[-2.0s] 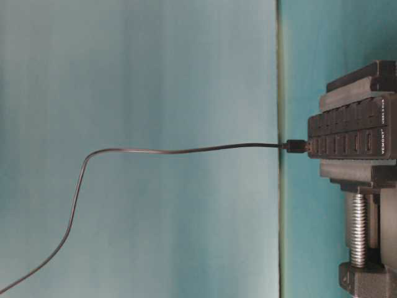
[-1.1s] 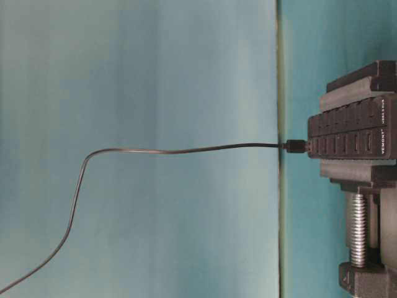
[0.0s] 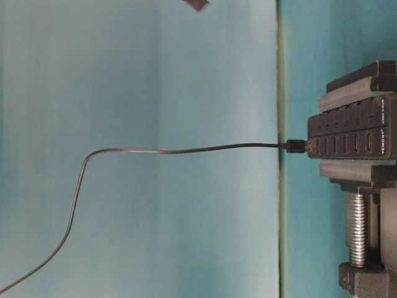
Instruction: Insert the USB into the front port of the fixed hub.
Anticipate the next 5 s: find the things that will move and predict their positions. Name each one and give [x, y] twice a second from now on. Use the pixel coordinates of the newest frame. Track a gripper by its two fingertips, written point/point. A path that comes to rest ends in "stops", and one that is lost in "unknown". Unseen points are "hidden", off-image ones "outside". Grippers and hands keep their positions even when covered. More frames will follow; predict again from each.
black robot gripper: [203, 7]/[202, 7] [228, 55]/[226, 55] [253, 86]/[251, 87] [267, 109]/[265, 110] [274, 122]/[272, 122] [274, 123]/[272, 124] [277, 139]/[275, 139] [286, 148]/[283, 148] [301, 150]/[296, 149] [298, 149]/[295, 148] [295, 147]/[293, 147]

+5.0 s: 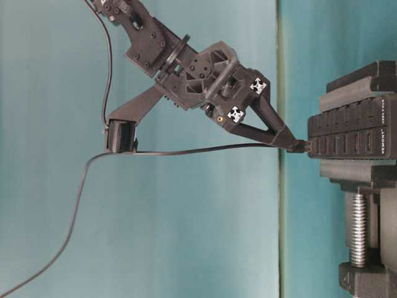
black USB plug with cable: [298, 147] [297, 147] [268, 146] [261, 143] [262, 145] [262, 141] [271, 143] [299, 140] [317, 139] [331, 139] [338, 138]
black robot gripper: [295, 147]/[293, 147] [294, 147]/[292, 147] [264, 146]/[263, 146] [254, 143]/[253, 143] [254, 144]/[252, 143] [255, 140]/[254, 139] [264, 142]/[262, 142] [291, 139]/[289, 139] [310, 138]/[307, 138] [326, 138]/[323, 138] [333, 138]/[330, 138]

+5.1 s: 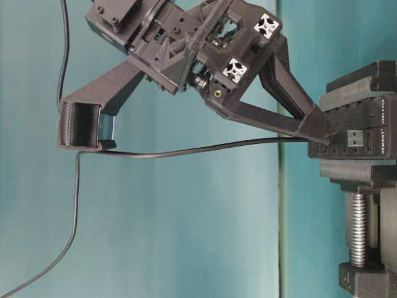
black USB plug with cable: [339, 138] [343, 141] [348, 142] [351, 143] [353, 143] [354, 143] [358, 142] stops
black robot gripper: [334, 138]/[331, 138] [337, 141]/[334, 140] [343, 142]/[340, 142] [348, 144]/[345, 143] [351, 145]/[347, 144] [354, 145]/[350, 145] [361, 143]/[357, 143] [362, 143]/[358, 143] [363, 142]/[357, 142] [365, 139]/[351, 141] [353, 144]/[337, 144]

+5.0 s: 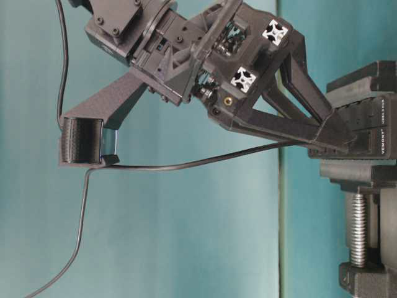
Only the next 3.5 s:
black robot gripper: [352, 145]/[337, 144] [332, 134]/[316, 135] [311, 124]/[295, 126] [291, 111]/[275, 116] [277, 88]/[263, 96] [263, 65]/[250, 76] [250, 41]/[240, 56] [247, 21]/[239, 39]

